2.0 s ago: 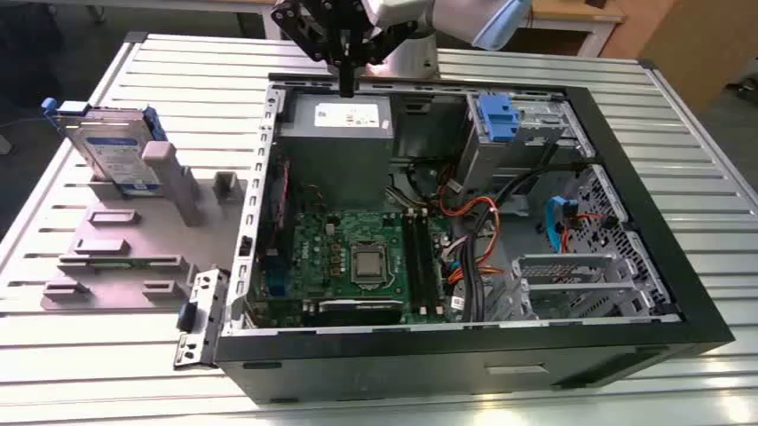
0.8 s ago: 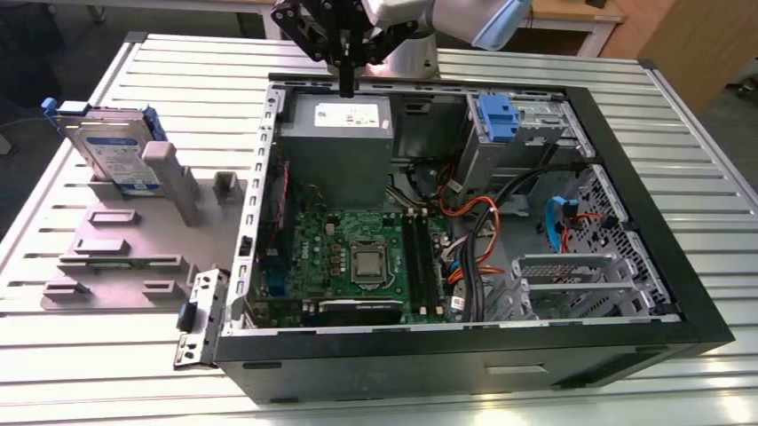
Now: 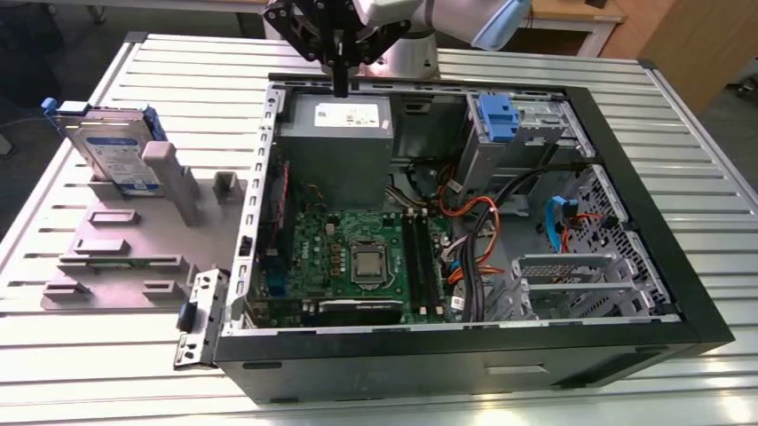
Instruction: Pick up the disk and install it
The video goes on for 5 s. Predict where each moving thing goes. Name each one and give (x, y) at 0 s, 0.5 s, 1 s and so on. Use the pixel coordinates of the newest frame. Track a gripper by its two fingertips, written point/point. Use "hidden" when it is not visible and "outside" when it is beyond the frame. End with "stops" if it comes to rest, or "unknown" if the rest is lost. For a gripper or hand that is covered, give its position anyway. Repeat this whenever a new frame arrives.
black robot gripper: (338, 96)/(345, 96) (335, 96)/(342, 96) (333, 96)/(340, 96) (331, 96)/(338, 96) (330, 96)/(337, 96) (328, 96)/(335, 96) (327, 96)/(334, 96) (324, 96)/(331, 96) (321, 96)/(328, 96) stops

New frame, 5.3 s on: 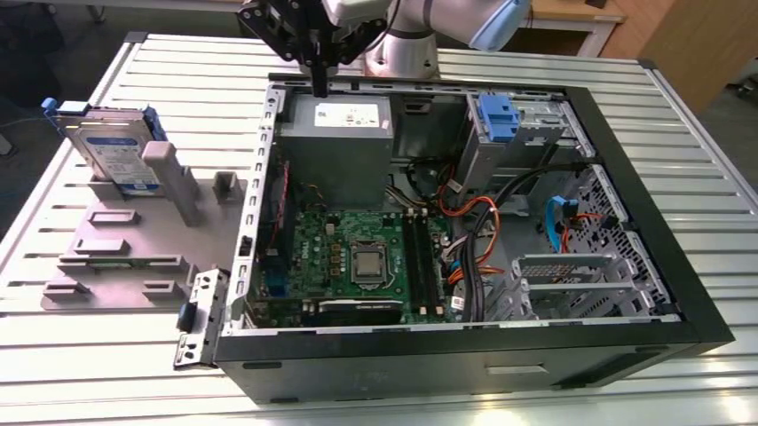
black robot gripper: (317, 96)/(324, 96) (311, 96)/(318, 96) (305, 96)/(312, 96) (299, 96)/(306, 96) (292, 95)/(299, 95) (286, 95)/(294, 95) (286, 95)/(293, 95) (283, 95)/(290, 95) (278, 95)/(285, 95) (272, 95)/(280, 95) (266, 95)/(274, 95)

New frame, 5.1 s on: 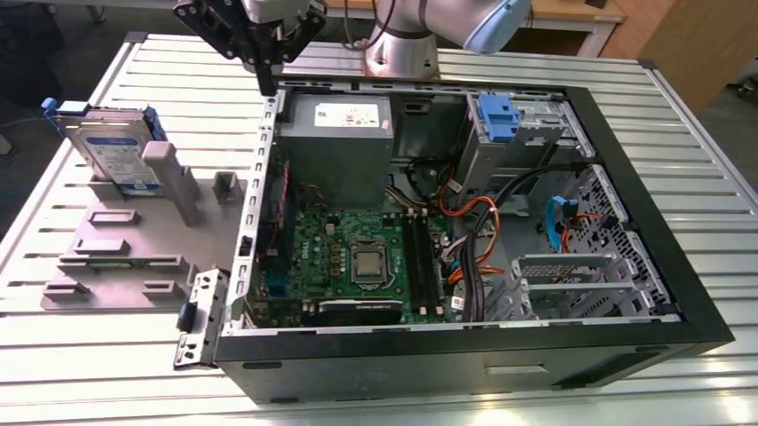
black robot gripper: (265, 95)/(272, 95) (259, 94)/(266, 94) (252, 94)/(259, 94) (245, 93)/(253, 93) (238, 93)/(246, 93) (231, 93)/(239, 93) (223, 93)/(232, 93) (217, 93)/(224, 93) (210, 92)/(217, 92) (201, 92)/(210, 92) (197, 92)/(205, 92)

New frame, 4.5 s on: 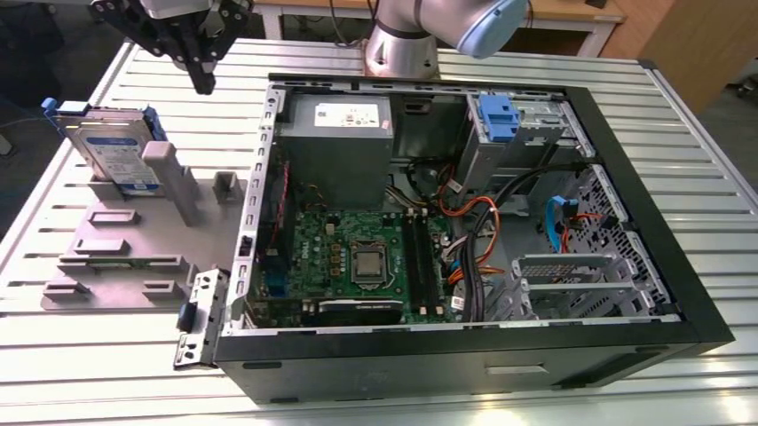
black robot gripper: (201, 92)/(210, 92) (197, 92)/(205, 92) (191, 92)/(198, 92) (185, 92)/(193, 92) (178, 92)/(186, 92) (170, 91)/(178, 91) (164, 91)/(171, 91) (155, 91)/(163, 91) (146, 91)/(154, 91) (138, 91)/(145, 91) (130, 91)/(137, 91)

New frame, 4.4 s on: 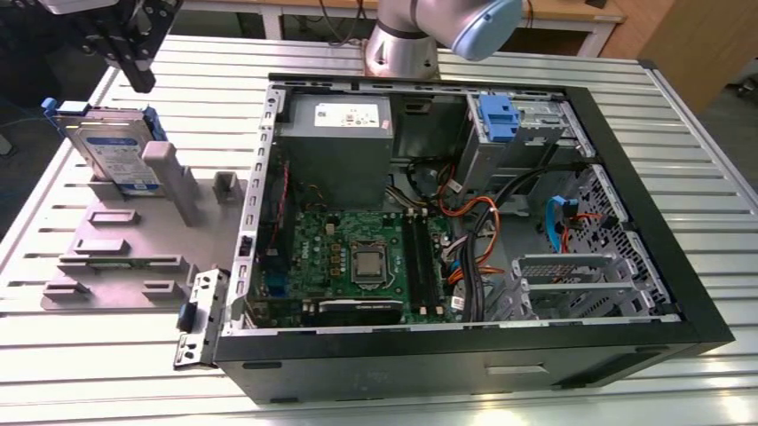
black robot gripper: (140, 91)/(147, 91) (131, 91)/(139, 91) (123, 91)/(130, 91) (115, 90)/(122, 90) (107, 90)/(114, 90) (100, 90)/(107, 90) (95, 90)/(102, 90) (90, 90)/(97, 90) (80, 90)/(87, 90) (72, 90)/(79, 90) (65, 90)/(72, 90)

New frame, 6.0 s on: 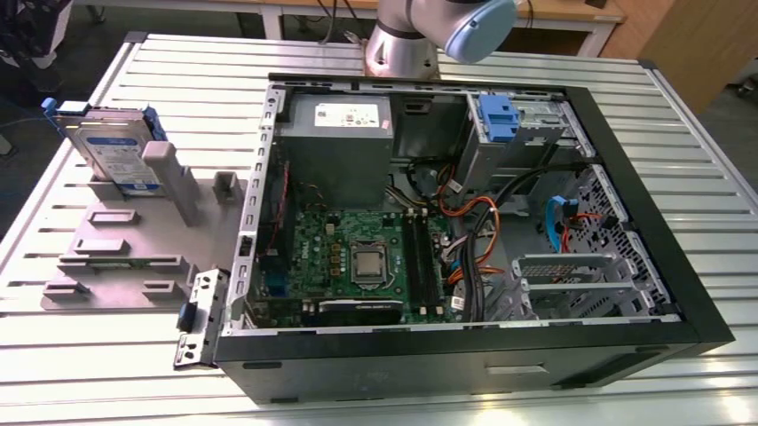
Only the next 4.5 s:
black robot gripper: (45, 90)/(52, 90) (35, 90)/(42, 90) (26, 90)/(33, 90) (19, 90)/(26, 90) (15, 90)/(22, 90) (14, 90)/(21, 90) (15, 90)/(23, 90) (26, 90)/(34, 90) (40, 90)/(47, 90) (52, 90)/(59, 90)

